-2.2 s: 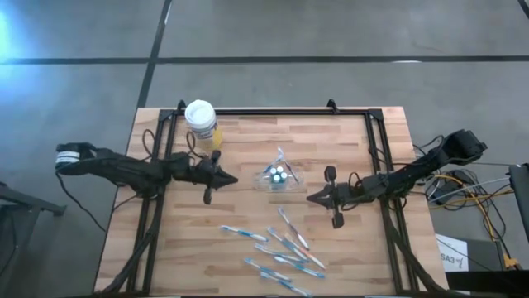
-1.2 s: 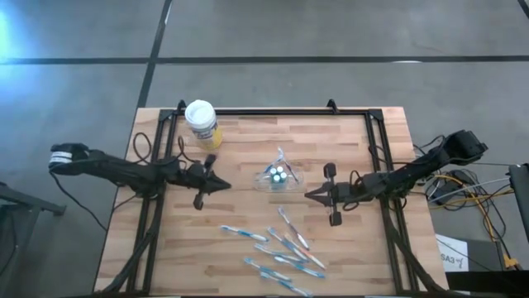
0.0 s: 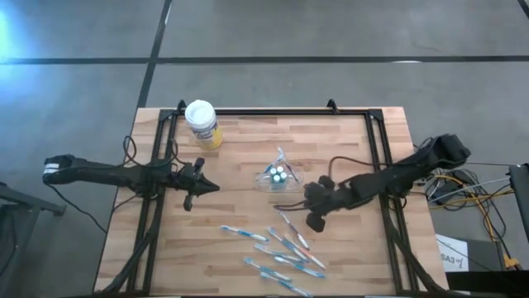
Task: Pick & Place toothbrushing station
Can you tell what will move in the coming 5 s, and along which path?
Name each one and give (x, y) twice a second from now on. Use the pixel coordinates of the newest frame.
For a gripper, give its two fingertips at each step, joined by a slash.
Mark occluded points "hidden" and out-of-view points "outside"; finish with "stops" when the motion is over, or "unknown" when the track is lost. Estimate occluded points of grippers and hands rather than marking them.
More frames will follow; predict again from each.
gray and white toothbrush: (293, 228) (293, 228) (293, 228) (290, 227) (284, 225) (286, 201) (291, 180) (293, 169) (292, 171) stops
robot's right gripper: (303, 207)/(304, 206) (289, 225)/(293, 215) (286, 226)/(291, 216) (287, 220)/(288, 218) (277, 217)/(277, 217) (280, 201)/(280, 201) (292, 163)/(293, 163) (289, 165)/(289, 165) (286, 169)/(286, 169) (286, 173)/(286, 172) (286, 174)/(289, 167)

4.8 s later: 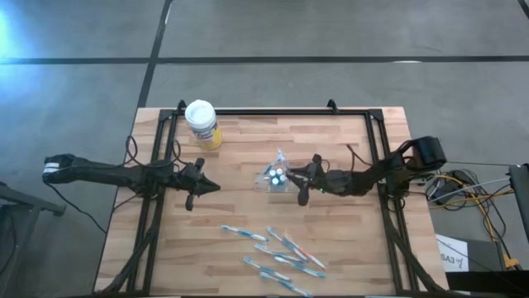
robot's right gripper: (286, 175)/(288, 170) (289, 172)/(293, 164) (294, 185)/(296, 177) (293, 201)/(293, 200) (278, 208)/(278, 208) (244, 229)/(244, 224) (244, 233)/(244, 222) (243, 237)/(244, 226) (245, 231)/(245, 228) stops

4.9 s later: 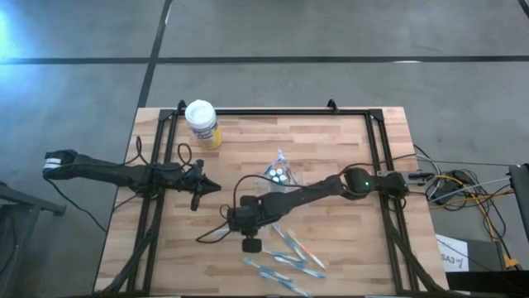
blue and white toothbrush: (239, 229) (236, 228) (233, 228) (262, 215) (285, 204) (285, 203) (281, 203) (278, 201) (277, 199) (269, 194) (260, 189)
robot's left gripper: (221, 187)/(221, 188) (220, 188)/(220, 189) (220, 187)/(220, 189) (220, 188)/(220, 189) (222, 179)/(222, 179) (237, 173)/(237, 175) (261, 181)/(259, 194) (275, 188)/(272, 201) (279, 191)/(275, 205) (281, 195)/(279, 201) (277, 199)/(276, 200)
robot's right gripper: (241, 230)/(241, 230) (241, 228)/(241, 227) (239, 226)/(239, 226) (264, 215)/(264, 215) (283, 204)/(283, 203) (284, 204)/(284, 203) (278, 202)/(278, 201) (277, 201)/(277, 201) (277, 199)/(277, 198) stops

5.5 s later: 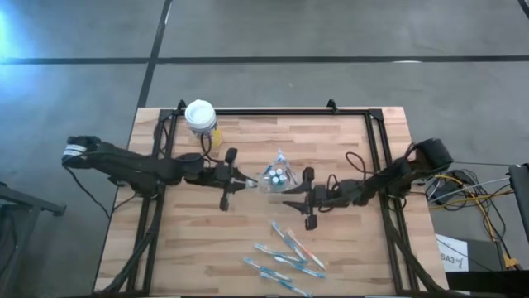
blue and white toothbrush: (252, 185) (264, 174) stops
robot's left gripper: (257, 181)/(257, 182) (268, 170)/(268, 171) (272, 170)/(272, 172) (271, 165)/(271, 167) (271, 167)/(273, 175) (252, 162)/(252, 175) (220, 167)/(218, 180) (214, 180)/(214, 181) (215, 186)/(215, 186) stops
robot's right gripper: (282, 201)/(282, 193) (297, 195)/(297, 195) (297, 196)/(297, 196) (297, 196)/(297, 196) (297, 196)/(297, 196) (297, 196)/(297, 196) (297, 196)/(297, 196) (297, 197)/(297, 197) (297, 199)/(297, 199) (296, 202)/(296, 202) (288, 220)/(288, 220)

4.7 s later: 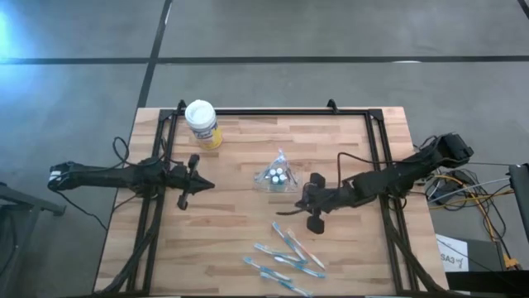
blue and white toothbrush: (289, 242) (289, 242) (289, 242) (289, 242) (289, 239) (284, 228) (282, 222) (304, 201) (320, 198) (327, 197) (332, 194)
orange and white toothbrush: (306, 249) (306, 249) (306, 249) (306, 249) (310, 241) (327, 208) hidden (333, 191) stops
robot's left gripper: (215, 187)/(215, 187) (215, 186)/(215, 187) (215, 186)/(215, 187) (215, 187)/(215, 187) (215, 187)/(215, 187) (215, 187)/(215, 187) (215, 187)/(215, 187) (215, 187)/(215, 187) (216, 180)/(216, 181) (216, 169)/(216, 169) (216, 170)/(216, 170)
robot's right gripper: (295, 206)/(295, 206) (280, 225)/(280, 224) (277, 233)/(279, 223) (277, 237)/(280, 226) (279, 235)/(280, 228) (272, 226)/(272, 226) (262, 228)/(262, 228) (294, 204)/(294, 204) (314, 198)/(314, 198) (330, 195)/(330, 195) (330, 194)/(330, 194)

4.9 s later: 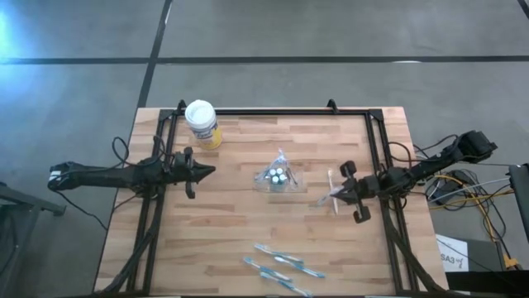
blue and white toothbrush: (331, 195) (335, 192) (338, 189) (340, 186) (338, 188) (329, 191) (309, 197) (298, 196) (294, 195) stops
robot's left gripper: (216, 170)/(216, 170) (216, 171)/(216, 171) (216, 171)/(216, 171) (216, 171)/(216, 171) (220, 176)/(220, 176) (248, 178)/(247, 181) (274, 183)/(272, 195) (285, 190)/(283, 204) (288, 191)/(286, 205) (288, 190)/(287, 204) (289, 186)/(288, 199)
robot's right gripper: (330, 194)/(330, 194) (334, 191)/(334, 191) (341, 185)/(341, 184) (342, 185)/(342, 185) (339, 185)/(339, 185) (326, 191)/(326, 191) (301, 200)/(301, 200) (289, 198)/(289, 198) (288, 196)/(288, 196) stops

